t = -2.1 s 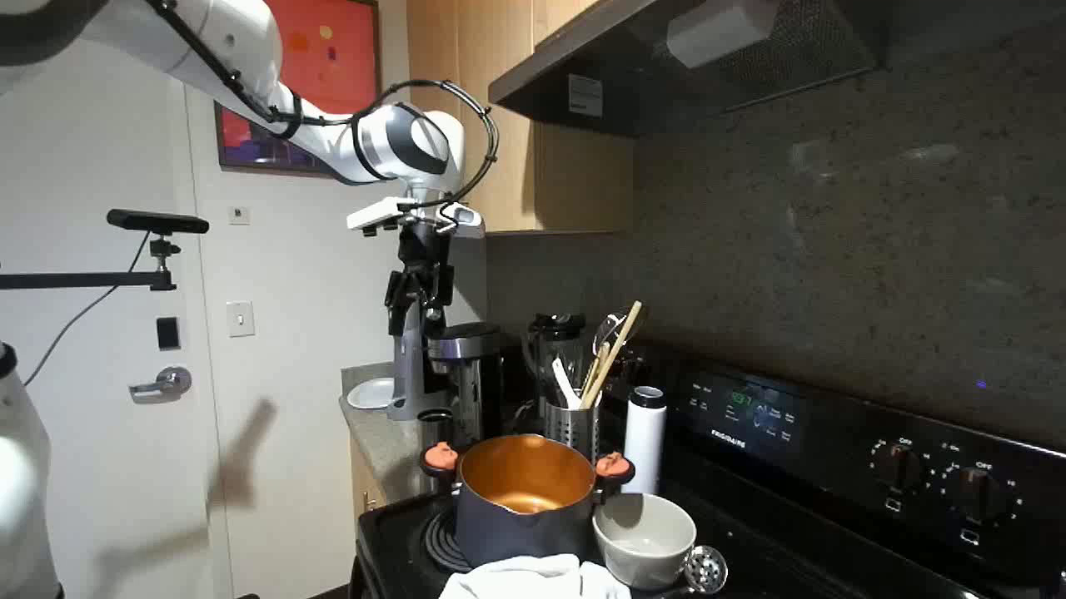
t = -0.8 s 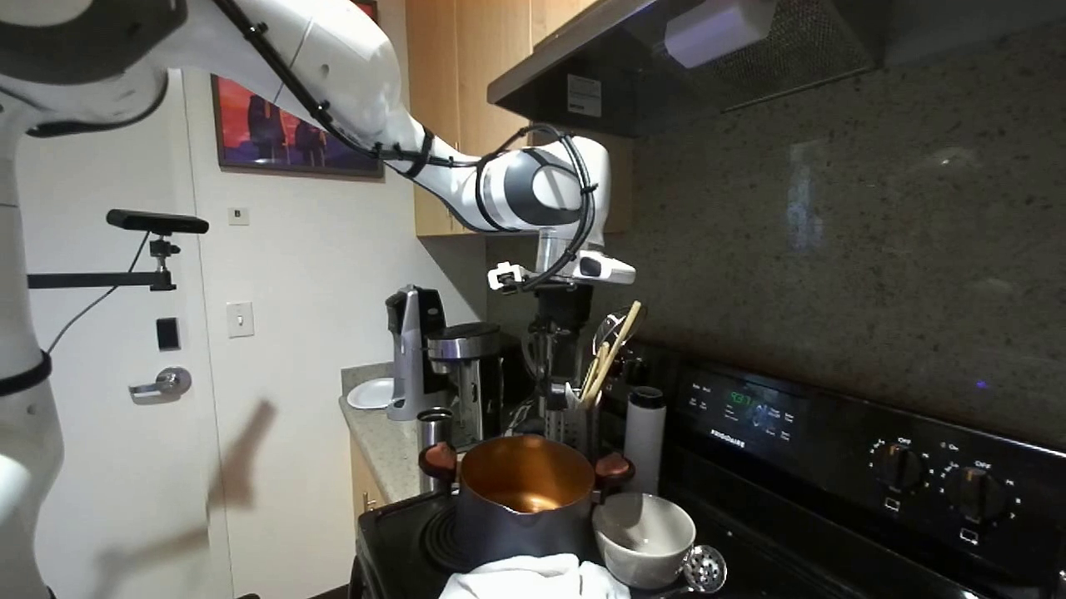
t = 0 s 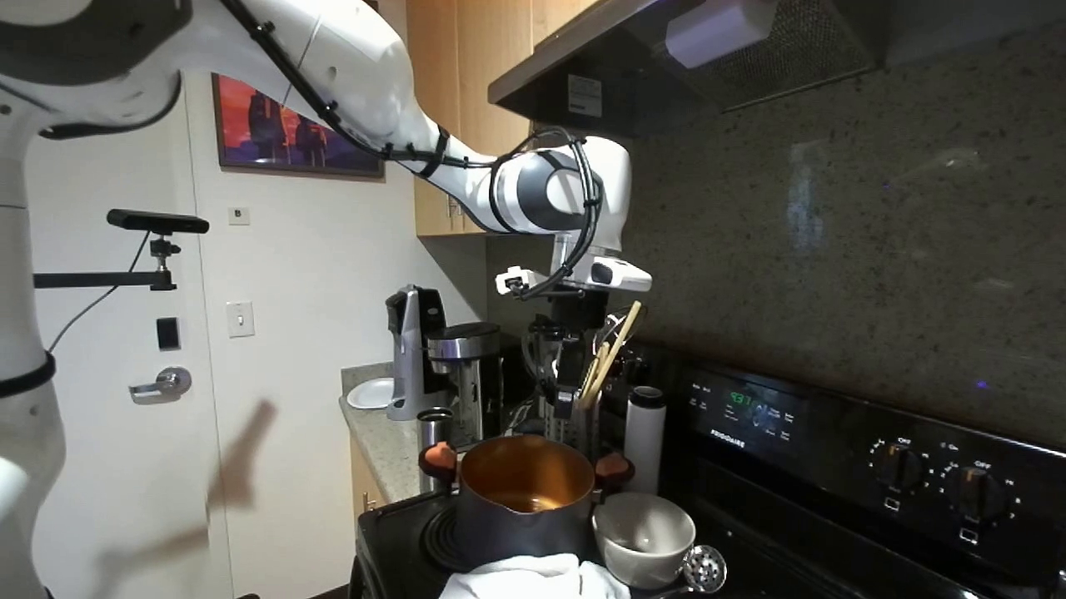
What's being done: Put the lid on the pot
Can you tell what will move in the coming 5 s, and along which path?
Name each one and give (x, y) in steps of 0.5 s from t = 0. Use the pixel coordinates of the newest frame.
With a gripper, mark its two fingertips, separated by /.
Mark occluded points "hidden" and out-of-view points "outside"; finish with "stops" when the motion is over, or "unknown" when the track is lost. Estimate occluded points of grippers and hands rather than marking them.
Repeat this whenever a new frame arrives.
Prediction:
glass pot lid: hidden hidden hidden hidden hidden hidden hidden hidden hidden (829, 581) (782, 525)
gripper: (564, 417)/(564, 397) (668, 467)/(674, 440) (776, 539)/(796, 509) outside/(866, 592) outside outside outside outside outside (824, 565)/(832, 562) (786, 469)/(793, 467)

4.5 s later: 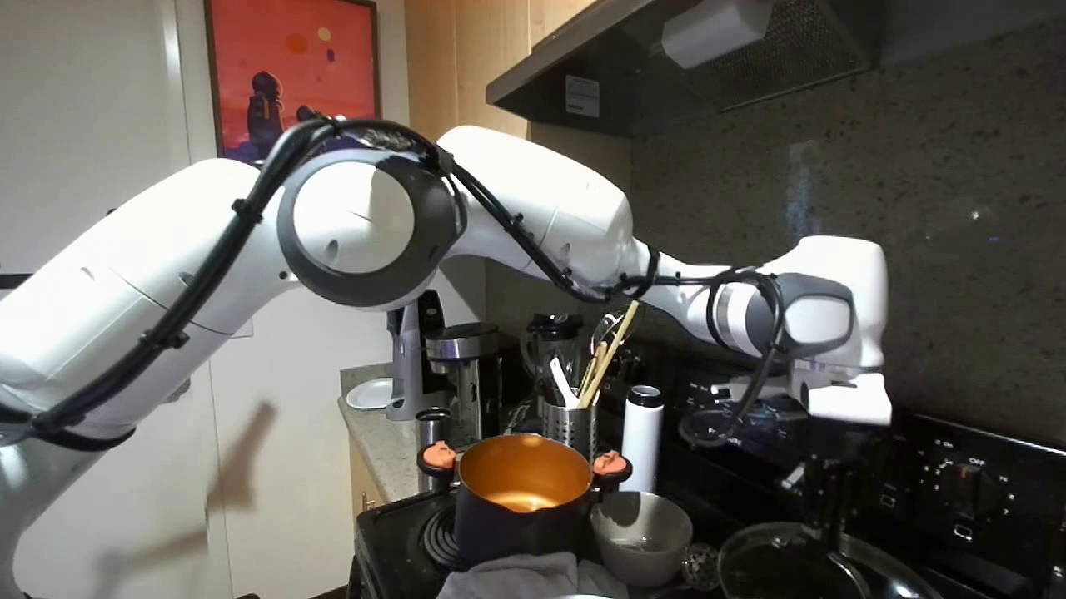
glass pot lid: (829, 581) (779, 521) (728, 461) (664, 446) (591, 459) (546, 461) (532, 458) (527, 461) (523, 464) stops
gripper: (821, 556)/(829, 553) (783, 464)/(790, 462) (731, 394)/(737, 392) (642, 394)/(647, 393) (580, 417)/(584, 415) (539, 418)/(543, 415) (528, 421)/(532, 418) (525, 425)/(529, 422) (523, 430)/(526, 427) stops

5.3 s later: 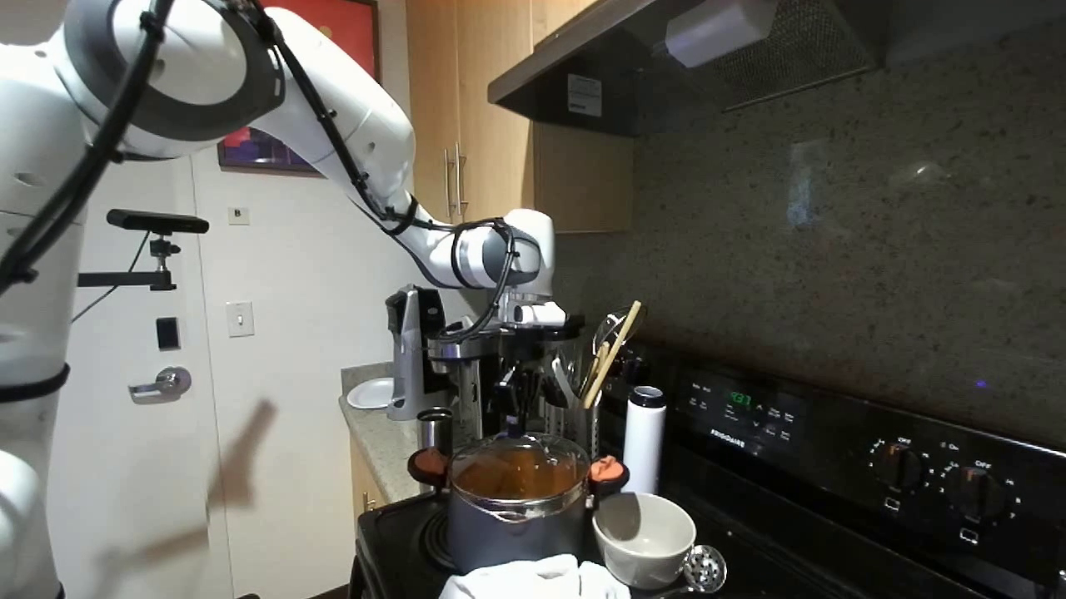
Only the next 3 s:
gripper: (516, 436)/(519, 434) (509, 439)/(517, 434) (503, 435)/(524, 424) (518, 412)/(539, 400) (526, 378)/(533, 364) (522, 371)/(513, 357) (523, 371)/(507, 355)

